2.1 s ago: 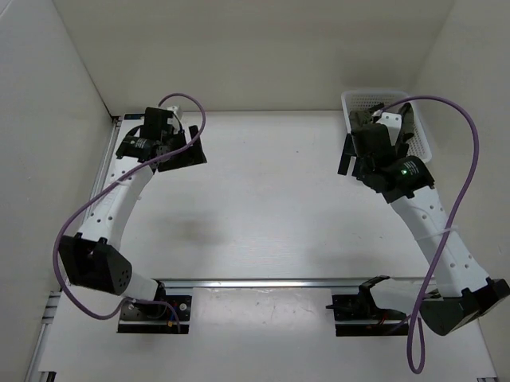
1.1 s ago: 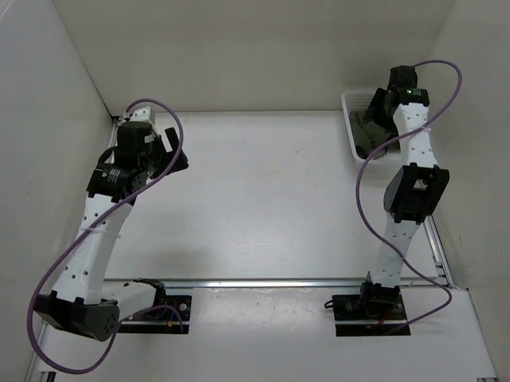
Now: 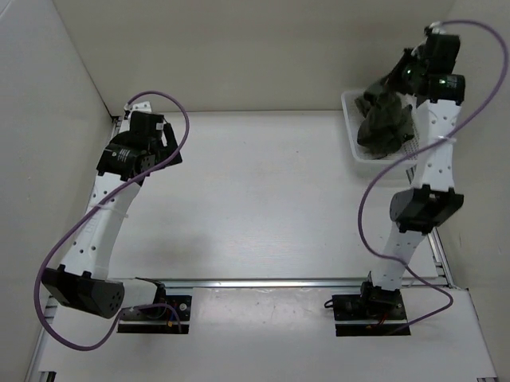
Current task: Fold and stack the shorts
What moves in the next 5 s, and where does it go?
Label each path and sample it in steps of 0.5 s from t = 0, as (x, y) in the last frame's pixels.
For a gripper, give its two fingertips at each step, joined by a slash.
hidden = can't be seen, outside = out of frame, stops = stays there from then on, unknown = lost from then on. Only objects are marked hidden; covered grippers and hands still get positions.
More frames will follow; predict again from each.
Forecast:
olive green shorts: (386, 118) (308, 164) (266, 215) (266, 215) (265, 199) (261, 183) (258, 183) (255, 189) (255, 189) (255, 185) (258, 159)
robot's left gripper: (142, 164)/(171, 156) (120, 148)/(147, 132) (186, 173)/(187, 173) (234, 186)/(257, 184) (249, 177)/(249, 177) (182, 97)/(182, 97) (177, 188)/(195, 176) (179, 215)/(191, 206) (193, 258)/(210, 242) (207, 254)/(207, 254) (201, 149)/(201, 149)
robot's right gripper: (383, 78)/(383, 78) (274, 132)/(277, 131) (318, 181)/(318, 181) (276, 261)/(300, 255) (281, 257)/(281, 257) (331, 101)/(331, 101) (325, 192)/(354, 191) (318, 217)/(337, 225) (314, 211)/(326, 231) (312, 208)/(318, 225) (323, 135)/(323, 135)

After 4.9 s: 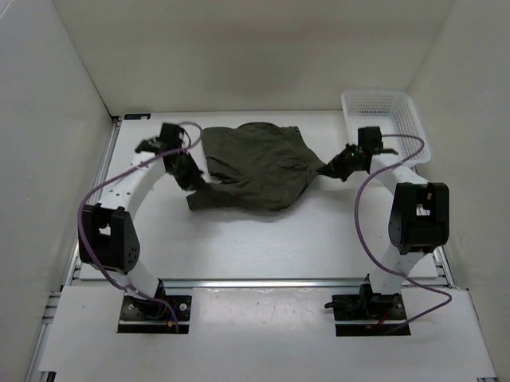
olive green shorts: (257, 167) (267, 123) (278, 177) (279, 183) (279, 183) (278, 180) (283, 187) stops
robot's left gripper: (208, 187)/(208, 187) (174, 119)/(174, 119) (183, 225)/(198, 215) (187, 245)/(204, 232) (203, 231)/(203, 231) (202, 198)/(202, 198) (185, 195)/(185, 195) (196, 234)/(215, 225) (220, 239)/(220, 239) (207, 217)/(207, 217) (203, 212)/(203, 212)
robot's right gripper: (319, 170)/(319, 170) (347, 101)/(347, 101) (341, 199)/(358, 210) (326, 241)/(341, 262) (323, 231)/(333, 252) (333, 220)/(333, 220) (344, 220)/(349, 224) (339, 230)/(355, 245) (336, 228)/(354, 246) (327, 234)/(337, 254) (337, 239)/(337, 239)

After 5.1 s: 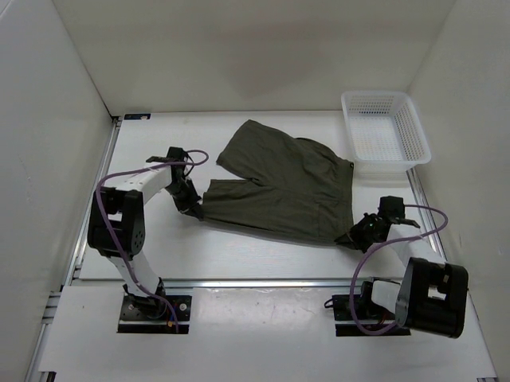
olive green shorts: (285, 186) (283, 197) (282, 186) (286, 179) (285, 189) (283, 201) (286, 191) (288, 185) (288, 185) (288, 183) (274, 186)
robot's left gripper: (201, 217)/(201, 217) (194, 227)/(194, 227) (208, 165)/(208, 165) (218, 151)/(218, 151) (198, 205)/(198, 205) (191, 204)/(191, 204) (222, 147)/(222, 147) (212, 149)/(227, 143) (205, 196)/(225, 189) (220, 189)/(220, 189) (199, 194)/(199, 194)
robot's right gripper: (338, 241)/(338, 241) (343, 254)/(343, 254) (358, 212)/(358, 212) (359, 190)/(359, 190) (353, 239)/(353, 239) (351, 252)/(351, 252) (360, 201)/(360, 201) (358, 182)/(377, 201) (344, 209)/(364, 228) (344, 209)/(355, 218) (337, 209)/(337, 209)

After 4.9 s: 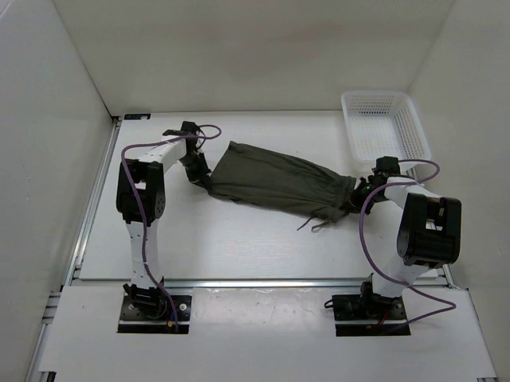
olive green shorts: (279, 181) (258, 198) (257, 199) (255, 197) (264, 195) (263, 195) (266, 197) (268, 197) (267, 197) (263, 195) (259, 195)
robot's left gripper: (209, 189)/(209, 189) (185, 215)/(188, 213) (168, 204)/(185, 196) (177, 196)/(188, 191) (185, 201)/(195, 196) (190, 200)/(199, 196) stops
robot's right gripper: (342, 209)/(342, 209) (322, 201)/(341, 212) (310, 211)/(324, 219) (320, 209)/(320, 209) (331, 192)/(332, 193) (313, 177)/(315, 177) (314, 199)/(339, 201) (327, 193)/(348, 202) (324, 188)/(337, 193) (319, 185)/(320, 185) (305, 170)/(306, 170)

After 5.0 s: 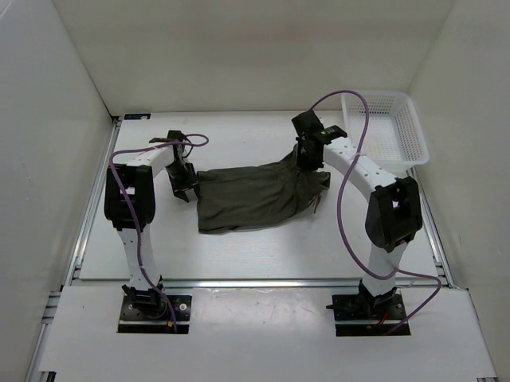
olive green shorts: (259, 195) (265, 196) (265, 196) (264, 196) (260, 194) (246, 195) (245, 195) (246, 195) (250, 193) (263, 196) (274, 211)
robot's left gripper: (189, 201)/(199, 197) (188, 202)/(200, 197) (183, 224)/(199, 215) (199, 235)/(214, 225) (194, 224)/(194, 224) (166, 221)/(185, 207) (167, 205)/(184, 194) (185, 205)/(185, 205) (189, 162)/(190, 162) (256, 169)/(256, 169) (286, 206)/(286, 207)
robot's right gripper: (305, 169)/(306, 169) (319, 178)/(344, 183) (332, 196)/(358, 205) (324, 208)/(347, 220) (323, 207)/(344, 220) (323, 205)/(344, 217) (323, 204)/(345, 217) (324, 205)/(346, 218) (328, 207)/(350, 219) stops

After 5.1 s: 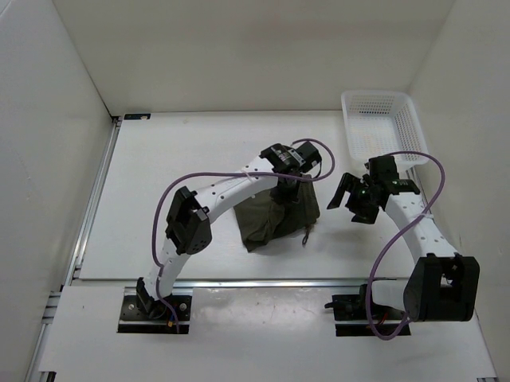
olive green shorts: (276, 213) (272, 210) (272, 210) (272, 210) (272, 210) (274, 208) (283, 201) (293, 201) (304, 202) (311, 206) (311, 209)
robot's left gripper: (283, 205)/(283, 205) (264, 190)/(264, 190) (262, 192)/(263, 192) (262, 193)/(262, 193) (261, 193)/(262, 193) (262, 189)/(262, 189) (288, 180)/(288, 180) (304, 192)/(304, 192) (311, 198)/(311, 198) (323, 210)/(323, 210) (313, 212)/(334, 216)
robot's right gripper: (329, 207)/(351, 218) (286, 195)/(305, 197) (280, 191)/(297, 204) (269, 171)/(277, 195) (261, 172)/(268, 196) (270, 168)/(270, 168) (289, 154)/(289, 154) (314, 162)/(314, 162) (328, 167)/(328, 167) (344, 182)/(344, 182) (342, 187)/(358, 199)

